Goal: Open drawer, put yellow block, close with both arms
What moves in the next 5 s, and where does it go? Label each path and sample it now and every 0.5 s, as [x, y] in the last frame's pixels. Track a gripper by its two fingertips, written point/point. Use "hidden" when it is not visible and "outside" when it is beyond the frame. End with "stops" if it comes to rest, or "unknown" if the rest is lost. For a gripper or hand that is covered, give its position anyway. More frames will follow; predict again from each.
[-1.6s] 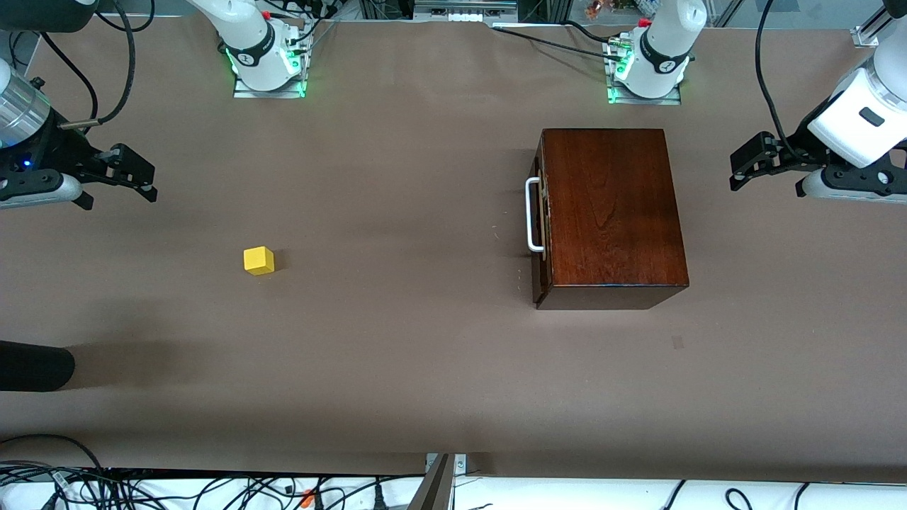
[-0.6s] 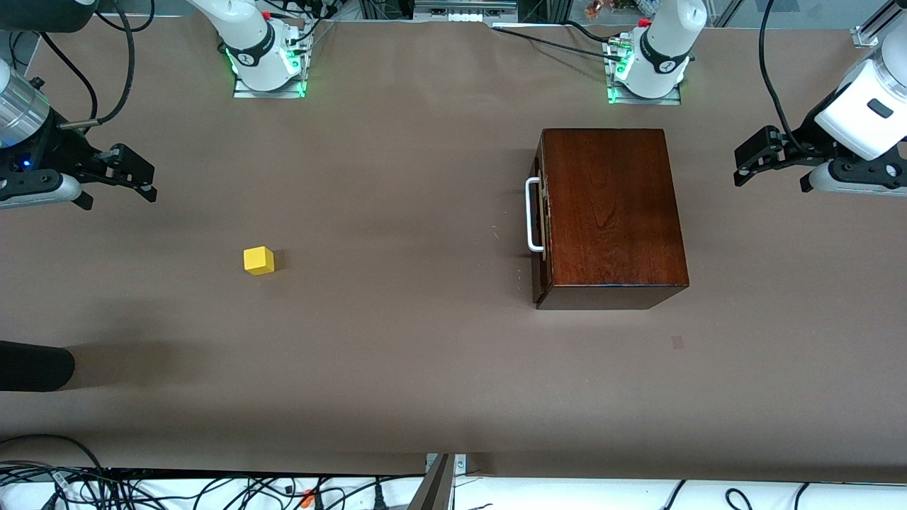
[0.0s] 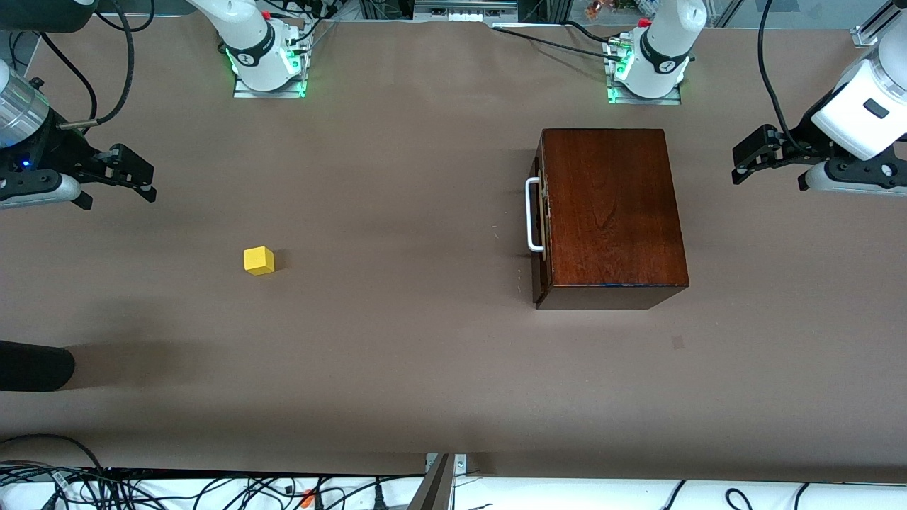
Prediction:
robot's left gripper: [735, 179]/[797, 184] [721, 176]/[782, 183] [640, 160]/[699, 168] [546, 141]/[602, 144] [498, 155]/[549, 154] [482, 189]/[527, 187] [480, 205]/[520, 202] [490, 212]/[529, 209] [493, 218]/[531, 214] [492, 220]/[529, 214] [480, 221]/[518, 214]

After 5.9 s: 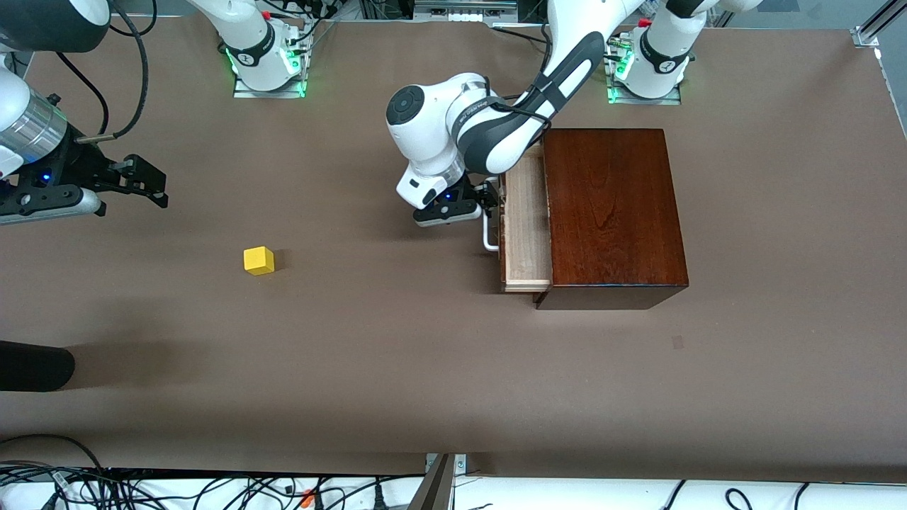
yellow block: [259, 261] [259, 261] [259, 261] [259, 261] [259, 261] [259, 261] [259, 261] [259, 261] [265, 259] [278, 251] [306, 221]
wooden drawer with white handle: [554, 215] [538, 215] [528, 215] stops
robot's left gripper: [449, 220]/[487, 213] [432, 218]/[471, 213] [420, 217]/[458, 212] [410, 210]/[451, 204] [497, 207]/[549, 203] [637, 223]/[692, 222] [714, 211]/[770, 212] [745, 177]/[803, 180] stops
robot's right gripper: [106, 210]/[163, 203] [116, 217]/[171, 210] [137, 233]/[188, 226] [157, 251]/[205, 244] [191, 258]/[235, 251] [222, 259]/[261, 251] [234, 263]/[272, 257] [241, 263]/[275, 257] [252, 264]/[273, 259] [263, 256]/[286, 249] [336, 217]/[360, 202]

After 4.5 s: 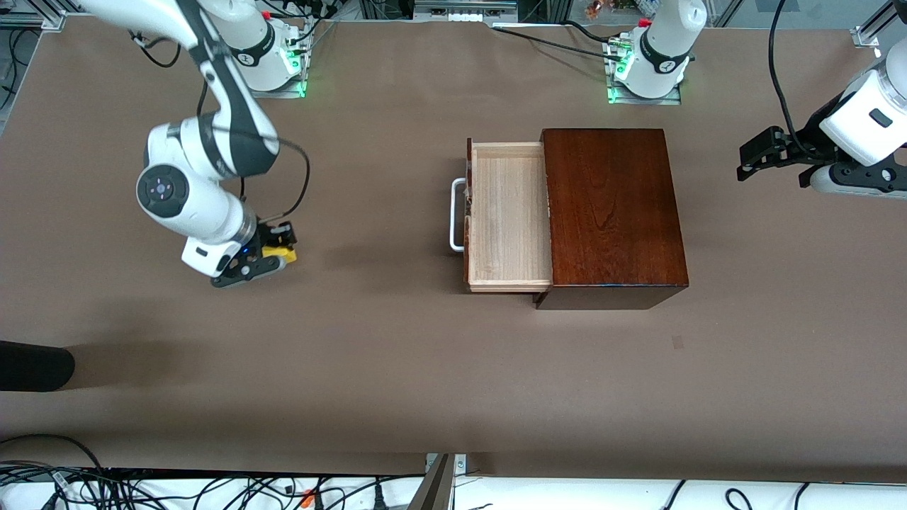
yellow block: [279, 251] [306, 221] hidden [482, 187] [491, 200] [490, 206] stops
robot's left gripper: [740, 175]/[798, 181] [741, 175]/[798, 181] [742, 175]/[800, 180] [742, 175]/[800, 180] [742, 174]/[800, 180] [741, 173]/[799, 178] [741, 173]/[799, 178] [720, 167]/[779, 176] [622, 134]/[677, 156] [515, 99]/[552, 137] [461, 126]/[465, 169]
robot's right gripper: [265, 255]/[288, 247] [343, 215]/[366, 199] [441, 189]/[459, 169] [484, 195]/[492, 175] [490, 208]/[495, 188] [487, 213]/[492, 193] [483, 221]/[490, 188] [439, 227]/[460, 190] [270, 231]/[322, 195] [137, 212]/[201, 186] [117, 197]/[179, 178]

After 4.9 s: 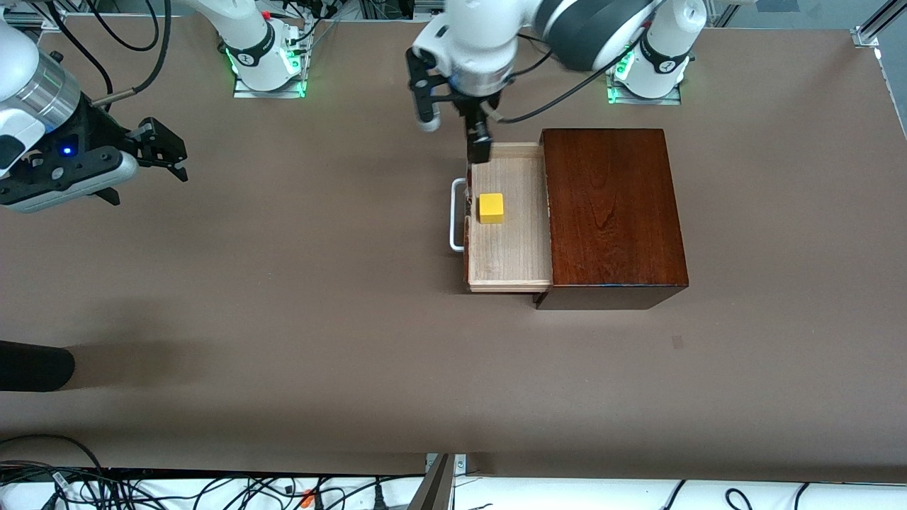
yellow block: [490, 208] [490, 208] [490, 208] [490, 208] [497, 208] [504, 207] [516, 207] [534, 207] hidden hidden hidden
wooden drawer with white handle: [522, 215] [522, 215] [522, 215] [522, 215] [527, 215] [535, 215] [546, 215] [566, 215] [586, 215] [595, 215] [595, 215]
robot's left gripper: [467, 116]/[478, 159] [455, 170]/[452, 210] [455, 185]/[449, 222] [455, 186]/[449, 223] [459, 188]/[453, 224] [464, 191]/[458, 227] [487, 190]/[483, 227] [508, 188]/[505, 226] [539, 189]/[539, 227] [515, 176]/[522, 212] [473, 155]/[506, 178]
robot's right gripper: [119, 198]/[181, 177] [109, 189]/[168, 175] [97, 163]/[156, 152] [99, 170]/[159, 159] [91, 172]/[152, 162] [94, 174]/[155, 163] [90, 174]/[151, 164] [85, 174]/[146, 165] stops

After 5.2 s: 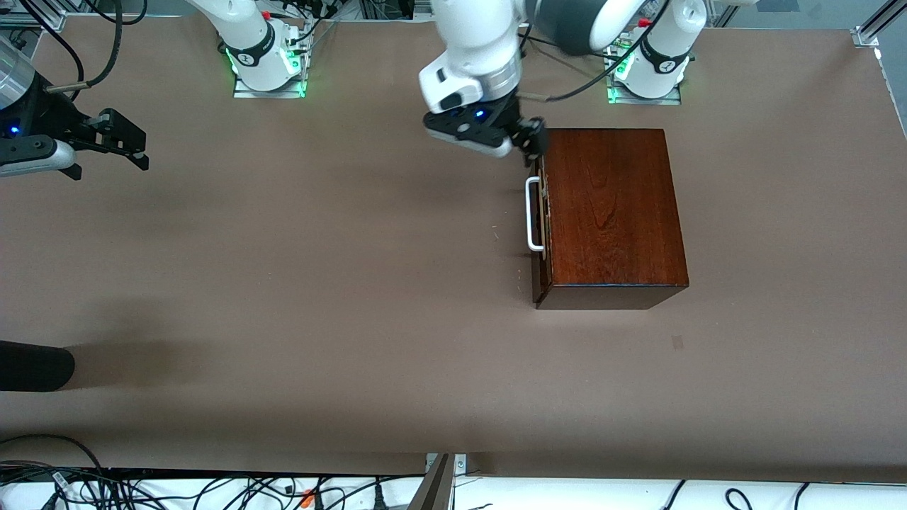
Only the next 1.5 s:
robot's left gripper: [482, 148]/[527, 162] [564, 159]/[623, 162] [646, 151]/[709, 147] [724, 165]/[784, 168]

